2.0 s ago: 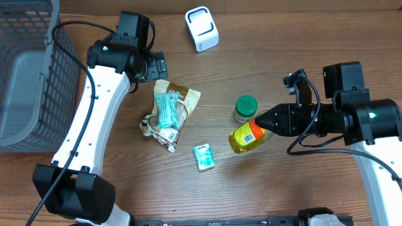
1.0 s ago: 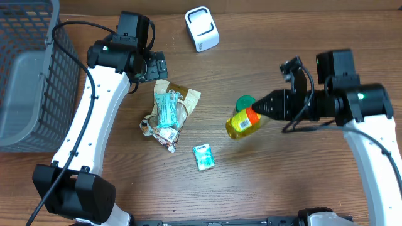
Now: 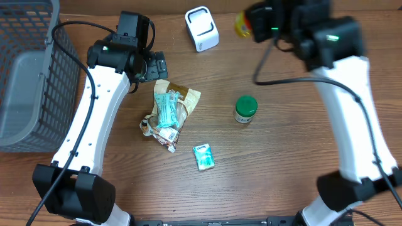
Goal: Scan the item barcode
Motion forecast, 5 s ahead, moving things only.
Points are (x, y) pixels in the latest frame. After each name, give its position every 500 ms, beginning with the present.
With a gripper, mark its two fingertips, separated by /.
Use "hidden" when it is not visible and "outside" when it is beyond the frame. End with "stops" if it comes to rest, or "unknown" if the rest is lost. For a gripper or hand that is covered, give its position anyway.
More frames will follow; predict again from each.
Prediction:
yellow liquid bottle: (250, 23) hidden hidden hidden hidden (308, 44) (326, 79) (344, 104) (344, 104) (337, 101) (331, 98)
robot's right gripper: (246, 14)/(254, 10) (207, 8)/(212, 1) (200, 5)/outside (200, 8)/(204, 3) (205, 3)/outside (284, 4)/(293, 2) (339, 71)/(346, 74) (356, 93)/(362, 97) (354, 90)/(360, 95) (341, 85)/(347, 89) (331, 79)/(354, 97)

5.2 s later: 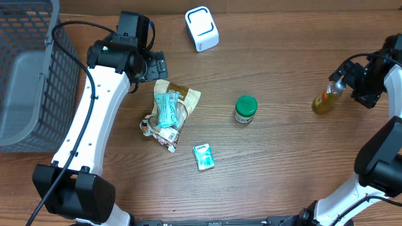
robot's right gripper: (331, 79)/(354, 97) (343, 59)/(370, 78) (288, 66)/(319, 75) (258, 87)/(288, 92) (252, 106)/(280, 113) (251, 116)/(279, 123) (251, 115)/(279, 123) (234, 118)/(262, 122) (209, 122)/(237, 120) stops

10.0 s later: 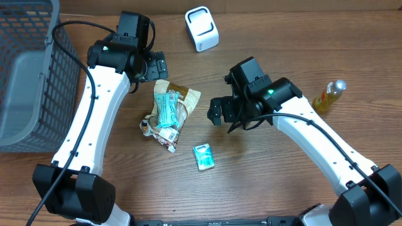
green-lidded jar: hidden hidden hidden (245, 109) (245, 109) (245, 109) (245, 113) (241, 118) (231, 125) (225, 127) (222, 124)
robot's right gripper: (210, 116)/(239, 113) (211, 117)/(239, 113) (212, 116)/(241, 113) (234, 101)/(264, 103) (232, 100)/(260, 103) (237, 103)/(256, 106) (238, 107)/(255, 109) (235, 114)/(253, 116) (220, 123)/(237, 121) (213, 124)/(239, 126) (216, 125)/(234, 124)

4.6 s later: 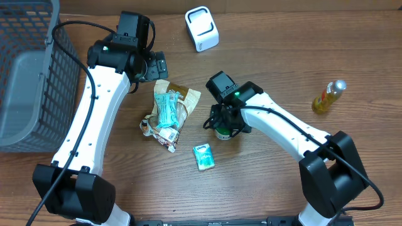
green-lidded jar: (224, 127) (221, 123) (219, 119) (220, 120) (220, 120) (220, 120) (221, 120) (223, 121) (229, 124) (233, 127) (232, 128)
robot's right gripper: (215, 124)/(238, 127) (214, 123)/(231, 120) (209, 118)/(235, 119) (213, 117)/(231, 118) (208, 119)/(237, 116) (207, 117)/(235, 118) (209, 119)/(236, 119) (215, 120)/(233, 120) (219, 119)/(236, 121) (223, 123)/(239, 126) (223, 125)/(239, 128)

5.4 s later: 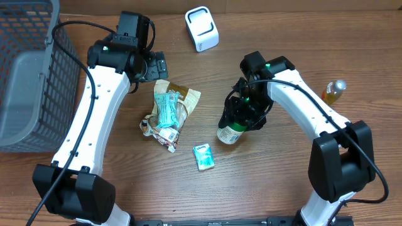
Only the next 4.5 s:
green-lidded jar: (232, 131) (231, 133) (230, 136) (230, 137) (229, 139) (222, 140) (217, 138) (218, 134) (219, 129) (220, 124)
robot's right gripper: (223, 127)/(239, 130) (223, 133)/(239, 137) (220, 133)/(236, 138) (220, 133)/(236, 138) (219, 133)/(235, 139) (213, 137)/(227, 147) (206, 131)/(219, 145) (204, 128)/(216, 142) (213, 121)/(227, 128) (213, 117)/(227, 123)

